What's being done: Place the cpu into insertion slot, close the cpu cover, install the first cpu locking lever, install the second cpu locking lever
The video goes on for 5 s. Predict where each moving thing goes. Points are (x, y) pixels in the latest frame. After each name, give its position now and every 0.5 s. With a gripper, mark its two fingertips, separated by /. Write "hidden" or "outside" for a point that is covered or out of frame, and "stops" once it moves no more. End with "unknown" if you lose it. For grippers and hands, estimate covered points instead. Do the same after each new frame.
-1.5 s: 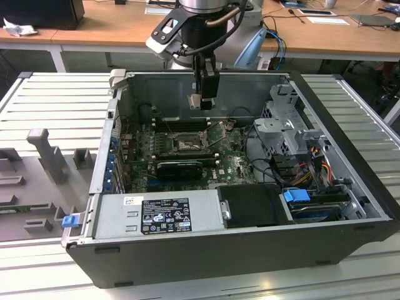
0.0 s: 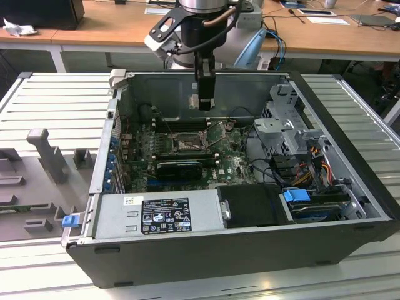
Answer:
silver CPU chip: (202, 102) (202, 102) (202, 102) (202, 103) (201, 105) (201, 108) (200, 111) (200, 112) (199, 111) (198, 114) (197, 117)
gripper: (204, 110)/(203, 97) (204, 111)/(204, 97) (204, 111)/(204, 98) (203, 111)/(205, 98) (203, 112)/(205, 98) (203, 115)/(202, 102) (203, 119)/(202, 106) (202, 121)/(201, 108) (202, 119)/(200, 106) (201, 122)/(199, 109) (200, 126)/(198, 113)

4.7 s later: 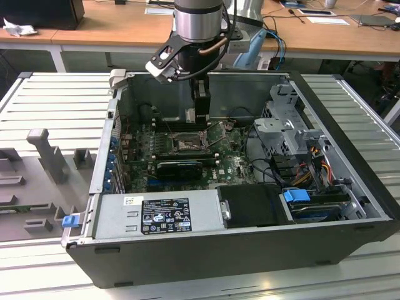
silver CPU chip: (198, 116) (197, 119) (196, 122) (194, 126) (193, 129) (192, 132) (191, 135) (190, 137) (189, 140) stops
gripper: (200, 124)/(198, 111) (200, 128)/(198, 115) (199, 130)/(197, 117) (196, 135)/(194, 122) (195, 138)/(193, 125) (195, 141)/(193, 128) (192, 144)/(190, 131) (191, 148)/(189, 135) stops

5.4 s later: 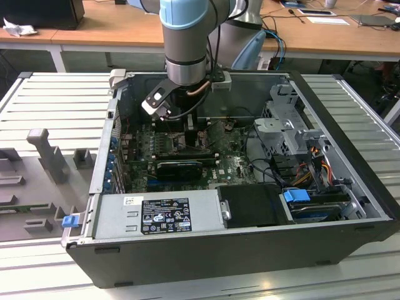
gripper: (191, 148)/(189, 136) (190, 143)/(190, 138) (190, 140)/(190, 140) (190, 139)/(190, 139) (191, 138)/(191, 138) (192, 136)/(192, 135) (195, 130)/(195, 130) (202, 128)/(202, 127) (210, 126)/(210, 126) (222, 126)/(222, 126) (226, 126)/(226, 126)

